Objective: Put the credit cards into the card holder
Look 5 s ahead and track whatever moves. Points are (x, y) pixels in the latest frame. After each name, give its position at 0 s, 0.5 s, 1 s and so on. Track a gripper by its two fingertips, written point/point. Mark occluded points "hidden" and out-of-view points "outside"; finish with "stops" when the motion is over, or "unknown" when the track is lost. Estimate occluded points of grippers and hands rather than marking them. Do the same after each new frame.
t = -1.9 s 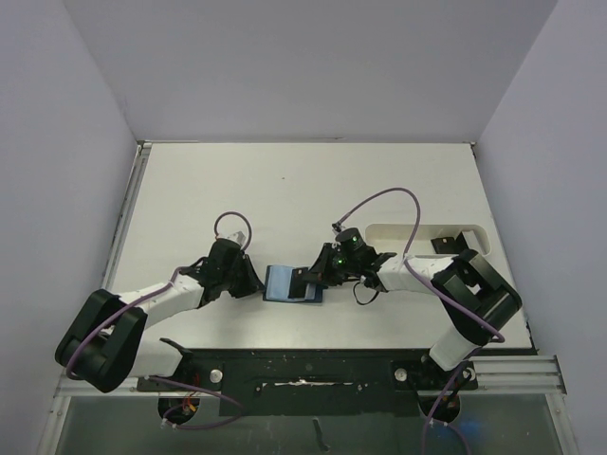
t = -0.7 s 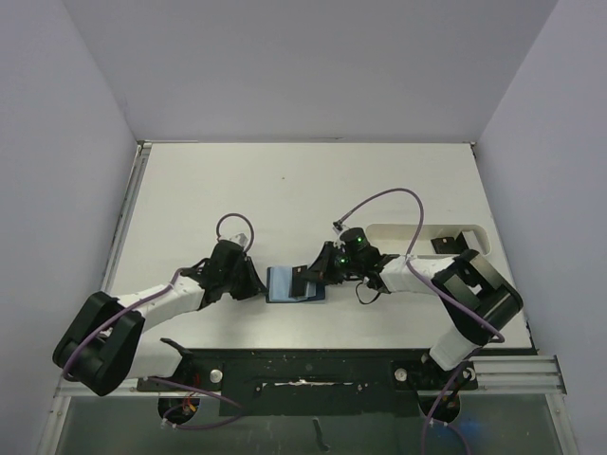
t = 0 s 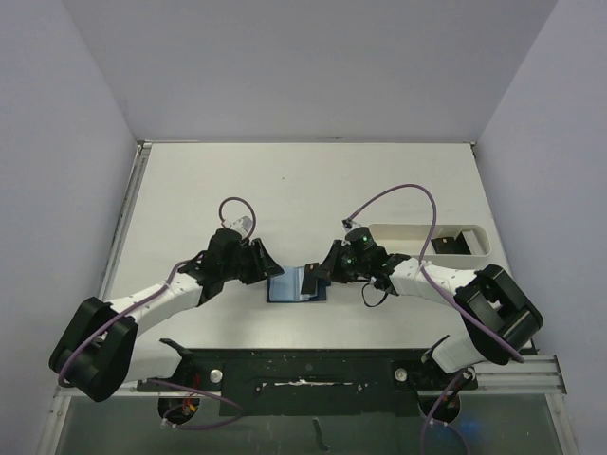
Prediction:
robot's left gripper: (275, 273)/(282, 271) (277, 276)/(285, 274) (278, 279)/(285, 277) (283, 278)/(290, 275) (286, 280)/(293, 277) (278, 280)/(287, 277) (283, 280)/(292, 278) (280, 281)/(289, 278) (276, 286)/(285, 282) stops

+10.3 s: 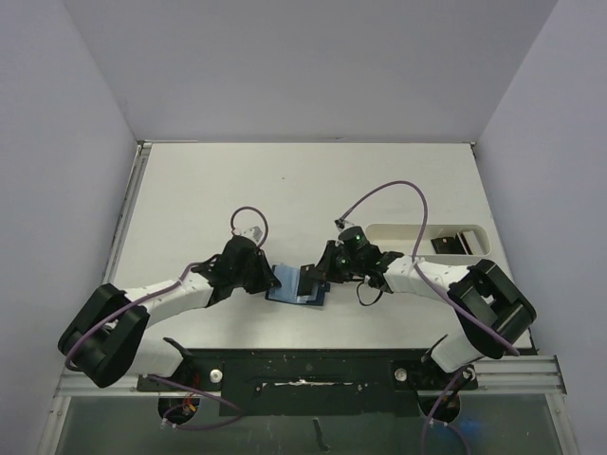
black credit card: (305, 280) (310, 280) (311, 280) (312, 280) (313, 279) (318, 269) (309, 253) stops
robot's left gripper: (280, 284)/(280, 284) (276, 282)/(278, 282) (286, 280)/(292, 278) (293, 280)/(294, 280) (295, 281)/(295, 281) stops
robot's right gripper: (312, 276)/(312, 276) (317, 276)/(317, 276) (317, 275)/(317, 275) (319, 275)/(319, 275) (319, 275)/(319, 275) (322, 265)/(322, 265) (315, 250)/(315, 250) stops

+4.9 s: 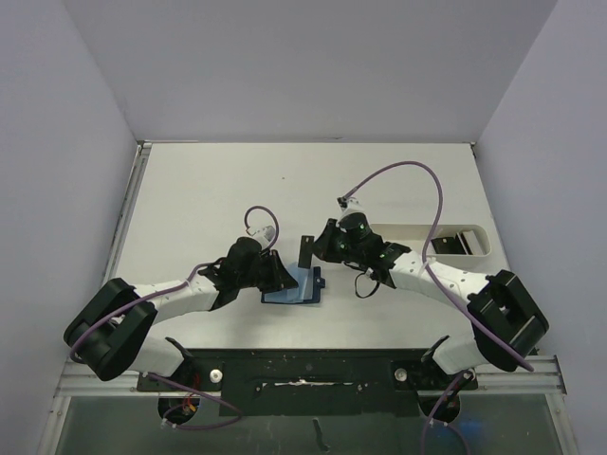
black credit card: (305, 251) (303, 258) (300, 268) (302, 275) (302, 278) (300, 279) (298, 282) stops
robot's left gripper: (298, 284)/(298, 284) (298, 284)/(298, 284) (291, 282)/(298, 280) (274, 279)/(285, 277) (269, 284)/(276, 282) (270, 288)/(272, 288) (268, 289)/(271, 288) (265, 294)/(267, 294) stops
robot's right gripper: (310, 248)/(310, 248) (306, 254)/(306, 254) (303, 264)/(303, 264) (305, 273)/(305, 273) (307, 274)/(307, 274) (301, 276)/(301, 276) (303, 278)/(303, 278) (302, 280)/(302, 280) (301, 281)/(301, 281) (300, 280)/(300, 280) (301, 279)/(306, 281)

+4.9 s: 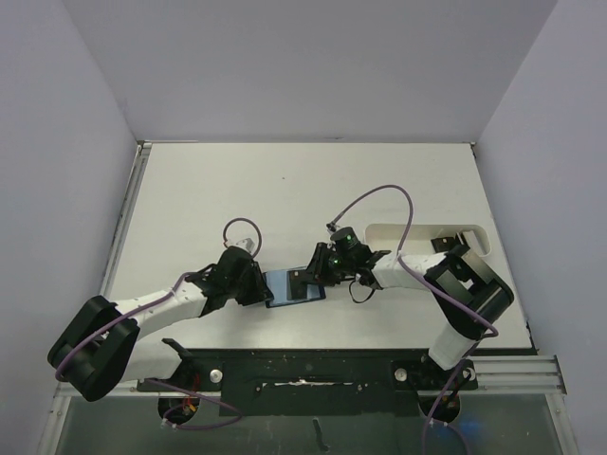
robot's left gripper: (269, 297)/(272, 296) (265, 288)/(271, 286) (272, 290)/(276, 289) (273, 289)/(276, 288) (273, 289)/(277, 288) (272, 279)/(278, 278) (281, 274)/(286, 273) (294, 278)/(299, 277) (301, 283)/(306, 281) stops
robot's right gripper: (301, 279)/(305, 280) (301, 280)/(309, 282) (295, 277)/(300, 278) (292, 278)/(299, 278) (288, 279)/(296, 279) (292, 274)/(303, 274) (311, 275)/(322, 274) (357, 222)/(372, 222) (431, 227)/(447, 228) (447, 241)/(460, 242) (452, 243)/(464, 243)

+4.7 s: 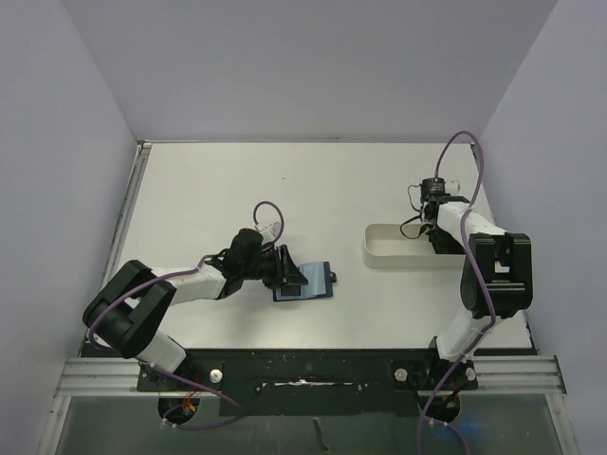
robot's right gripper: (448, 242)/(461, 242) (455, 243)/(465, 243) (460, 242)/(462, 242) (461, 240)/(462, 240) (461, 236)/(462, 236) (458, 231)/(458, 231) (461, 238)/(461, 238) (461, 240)/(470, 240) (467, 241)/(474, 241) stops

